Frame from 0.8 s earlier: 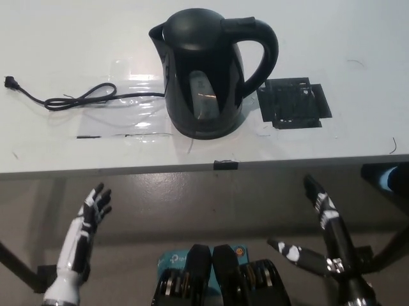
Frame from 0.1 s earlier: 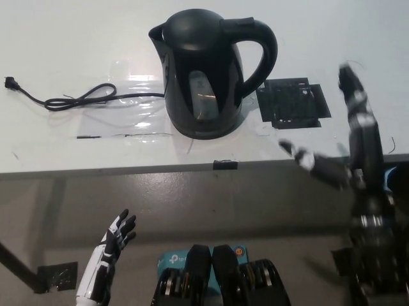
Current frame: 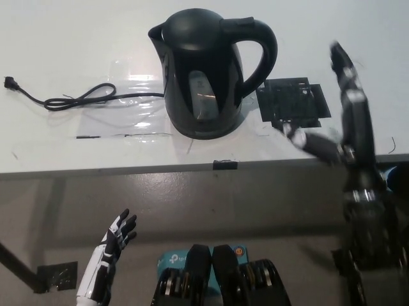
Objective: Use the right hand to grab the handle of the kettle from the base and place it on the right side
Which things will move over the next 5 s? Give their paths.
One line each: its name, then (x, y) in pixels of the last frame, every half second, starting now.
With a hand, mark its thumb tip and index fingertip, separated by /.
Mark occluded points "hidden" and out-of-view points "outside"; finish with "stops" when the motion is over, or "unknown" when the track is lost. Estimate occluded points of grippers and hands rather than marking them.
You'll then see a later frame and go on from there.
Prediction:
black electric kettle: (208, 72) (208, 72) (208, 72) (208, 71) (208, 68) (209, 63) (225, 37) (270, 5) (312, 16) (314, 50) (306, 59)
left robot hand: (109, 231)/(127, 210) (109, 230)/(127, 209) (108, 229)/(127, 208) (107, 227)/(126, 206) (107, 224)/(126, 204) (106, 222)/(125, 201) (106, 219)/(125, 198) (104, 218)/(123, 197) (102, 218)/(120, 197) (100, 219)/(119, 197) (98, 218)/(116, 196)
right robot hand: (273, 124)/(335, 43) (250, 73)/(294, 4) (243, 68)/(282, 1) (242, 50)/(281, 0) (248, 39)/(263, 4) (253, 30)/(249, 8) (272, 16)/(266, 5) (321, 0)/(319, 0) (363, 8)/(363, 1) (360, 29)/(373, 2) (342, 49)/(374, 3)

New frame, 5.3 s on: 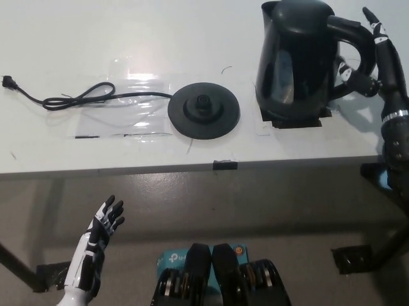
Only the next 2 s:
right robot hand: (338, 59)/(364, 8) (335, 98)/(374, 22) (335, 136)/(388, 66) (289, 208)/(342, 142) (277, 228)/(320, 170)

